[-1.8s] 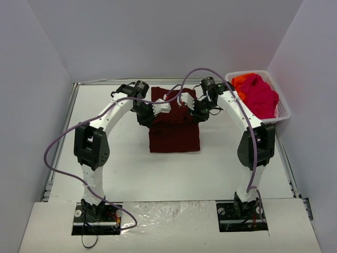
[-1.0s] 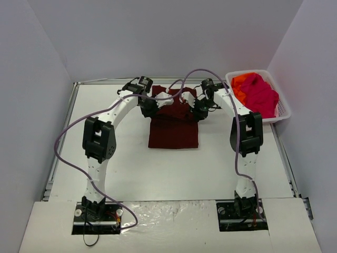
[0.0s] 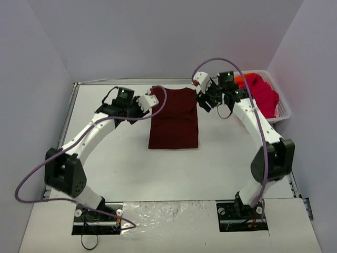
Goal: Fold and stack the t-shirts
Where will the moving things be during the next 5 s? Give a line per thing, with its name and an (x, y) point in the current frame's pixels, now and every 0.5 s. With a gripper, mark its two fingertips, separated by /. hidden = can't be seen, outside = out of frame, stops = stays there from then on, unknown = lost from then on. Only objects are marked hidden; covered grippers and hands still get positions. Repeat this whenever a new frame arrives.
robot's left gripper: (136, 113)/(138, 117) (141, 142)/(143, 146) (143, 140)/(144, 143) (137, 138)/(139, 140) (137, 139)/(138, 142) (136, 136)/(137, 139) (130, 132)/(132, 135) (129, 132)/(134, 139) (147, 147)/(149, 155) (151, 149)/(152, 157) (151, 145)/(152, 152)
robot's right gripper: (200, 106)/(206, 97) (202, 146)/(208, 134) (195, 136)/(195, 136) (191, 146)/(191, 146) (190, 141)/(191, 139) (199, 151)/(206, 137) (213, 130)/(228, 121) (208, 137)/(216, 132) (213, 138)/(220, 134) (215, 138)/(224, 134) (215, 139)/(224, 135)

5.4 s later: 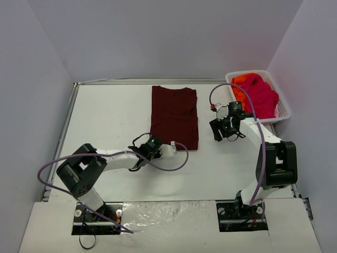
dark red t-shirt: (174, 118) (174, 118) (173, 119) (171, 121) (170, 122) (170, 122) (170, 122) (171, 125) (170, 130) (169, 135) (170, 135)
robot's left gripper: (149, 147)/(149, 149) (149, 147)/(149, 147) (145, 147)/(145, 147) (144, 149)/(144, 149) (144, 150)/(144, 150) (144, 151)/(144, 151) (144, 151)/(144, 151) (144, 153)/(144, 153) (145, 160)/(145, 160) (142, 165)/(142, 165) (142, 155)/(142, 155)
robot's right gripper: (216, 139)/(224, 135) (216, 141)/(224, 137) (214, 141)/(222, 137) (200, 148)/(206, 138) (194, 156)/(196, 145) (188, 160)/(189, 151) (188, 156)/(188, 153) (189, 156)/(189, 156) (191, 164)/(191, 164) (193, 165)/(193, 165) (193, 151)/(193, 151)

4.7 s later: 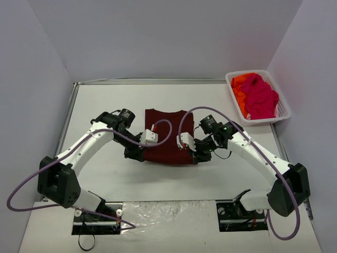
dark red t-shirt: (169, 138) (170, 133) (169, 130) (169, 129) (169, 128) (170, 126) (169, 125) stops
robot's left gripper: (142, 162)/(142, 162) (143, 149)/(143, 149) (142, 131)/(142, 131) (143, 121)/(143, 121) (146, 111)/(146, 111) (150, 114)/(150, 114) (146, 112)/(147, 114) (129, 89)/(134, 95) (108, 120)/(118, 125) (103, 129)/(114, 134) (105, 131)/(116, 136)
robot's right gripper: (193, 163)/(193, 163) (194, 142)/(194, 142) (191, 131)/(191, 131) (190, 121)/(190, 121) (191, 114)/(191, 114) (190, 116)/(190, 116) (188, 115)/(191, 108) (193, 87)/(198, 80) (165, 120)/(165, 120) (156, 140)/(156, 140) (161, 135)/(161, 135)

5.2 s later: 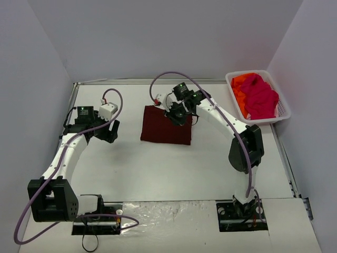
robot's left gripper: (105, 131)/(117, 136) (103, 132)/(115, 137) (102, 132)/(115, 137) (90, 130)/(106, 132) (89, 130)/(105, 132) (89, 130)/(106, 132) (99, 131)/(113, 132) (121, 135)/(130, 130) (137, 135)/(143, 127) (148, 130)/(153, 121) (153, 127)/(156, 123)
robot's right gripper: (173, 126)/(173, 126) (181, 139)/(181, 139) (176, 126)/(177, 124) (151, 146)/(152, 140) (147, 143)/(148, 136) (148, 141)/(148, 140) (153, 143)/(153, 143) (156, 139)/(156, 139) (153, 134)/(153, 134) (153, 135)/(153, 135) (154, 136)/(154, 136)

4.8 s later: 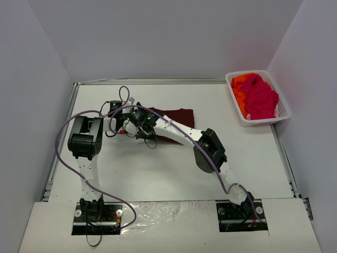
dark red t-shirt: (170, 126) (171, 126) (171, 125) (153, 120) (111, 109) (99, 105) (96, 104) stops
robot's left gripper: (151, 128)/(156, 119) (155, 128)/(155, 127) (155, 125)/(155, 124) (138, 122)/(139, 122) (88, 105)/(88, 105) (82, 110)/(83, 110) (79, 106)/(79, 106) (82, 104)/(82, 104) (75, 104)/(84, 103) (55, 78)/(67, 77) (78, 99)/(101, 105)
robot's right gripper: (154, 136)/(154, 136) (155, 138)/(155, 138) (165, 156)/(167, 139) (200, 138)/(209, 124) (195, 146)/(203, 134) (197, 146)/(205, 134) (197, 147)/(206, 136) (198, 148)/(206, 137) (198, 148)/(206, 137) (200, 146)/(209, 136) (205, 137)/(216, 128)

